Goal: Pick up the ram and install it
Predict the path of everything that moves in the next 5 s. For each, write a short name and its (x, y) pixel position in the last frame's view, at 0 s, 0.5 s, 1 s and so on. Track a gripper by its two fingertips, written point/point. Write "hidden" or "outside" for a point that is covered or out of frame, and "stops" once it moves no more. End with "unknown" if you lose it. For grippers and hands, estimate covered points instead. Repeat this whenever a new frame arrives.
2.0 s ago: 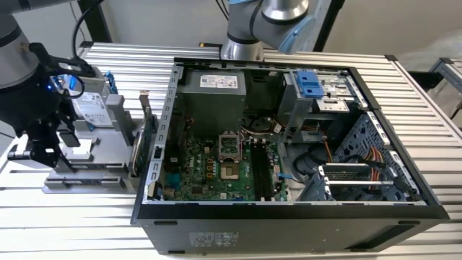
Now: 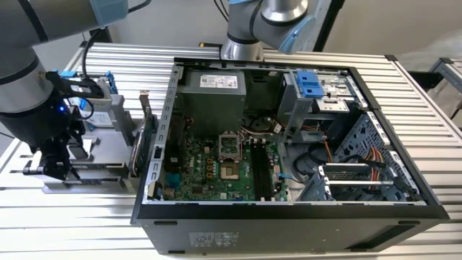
gripper: (82, 146)/(67, 186) (84, 149)/(69, 188) (86, 151)/(71, 191) (88, 154)/(73, 193) (89, 157)/(75, 196) (91, 159)/(77, 198) stops

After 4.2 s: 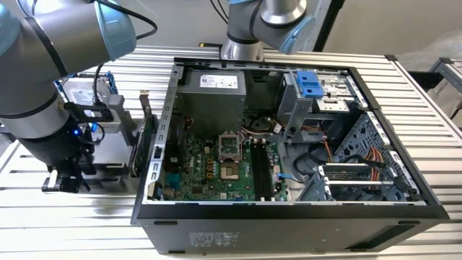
gripper: (91, 161)/(77, 200) (92, 159)/(78, 198) (92, 158)/(79, 197) (91, 159)/(78, 199) (91, 160)/(78, 199) (87, 182)/(87, 182) stops

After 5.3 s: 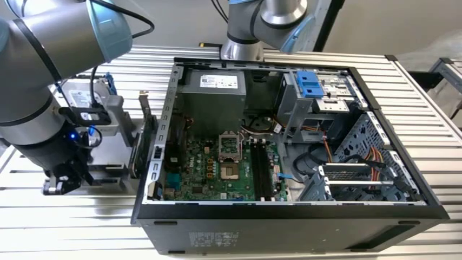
RAM stick: (83, 182) (81, 180) (79, 179) (77, 177) (76, 176) (74, 174) (73, 173) (71, 171) (69, 169) (68, 168) (67, 166)
gripper: (86, 183)/(86, 183) (85, 182)/(85, 182) (84, 180)/(84, 180) (83, 178)/(83, 178) (82, 177)/(82, 177) (80, 175)/(80, 175) (79, 174)/(79, 174) (78, 172)/(78, 172) (76, 170)/(76, 170) (75, 168)/(75, 168) (73, 166)/(73, 166)

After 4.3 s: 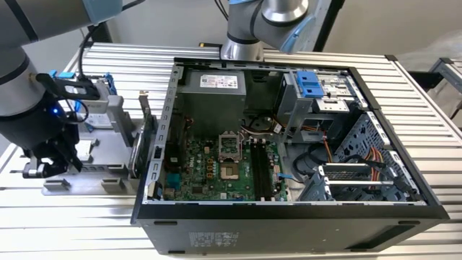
RAM stick: (69, 168) (67, 167) (66, 165) (65, 164) (64, 162) (63, 161) (61, 159) (60, 157) (59, 155) stops
gripper: (75, 169)/(75, 169) (74, 167)/(74, 167) (73, 165)/(73, 165) (71, 164)/(71, 164) (70, 162)/(70, 162) (69, 160)/(69, 160) (67, 158)/(67, 158) (66, 157)/(66, 157) (65, 155)/(65, 155) (63, 153)/(63, 153) (62, 152)/(62, 152)

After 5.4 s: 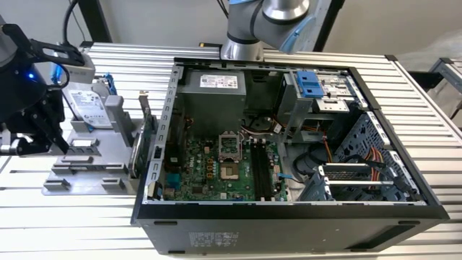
RAM stick: (56, 151) (55, 149) (54, 147) (52, 144) (50, 143) (49, 141) (48, 139) (46, 137) (45, 136) (43, 134) (42, 132)
gripper: (61, 151)/(61, 151) (60, 149)/(60, 149) (59, 147)/(59, 147) (56, 144)/(56, 144) (55, 142)/(55, 142) (53, 140)/(53, 140) (52, 138)/(52, 138) (51, 137)/(51, 137) (50, 135)/(50, 135) (48, 133)/(48, 133) (47, 131)/(47, 131)

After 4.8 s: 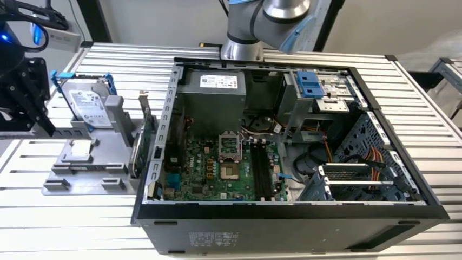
RAM stick: (43, 133) (41, 131) (40, 128) (38, 126) (38, 125) (37, 124) (37, 123) (36, 122) (36, 121) (35, 119) (33, 116)
gripper: (47, 132)/(47, 132) (46, 130)/(46, 130) (43, 127)/(43, 127) (42, 125)/(42, 125) (41, 124)/(41, 124) (41, 123)/(41, 123) (43, 123)/(43, 123) (44, 123)/(44, 123) (43, 122)/(43, 122) (39, 117)/(39, 117) (36, 112)/(36, 112)

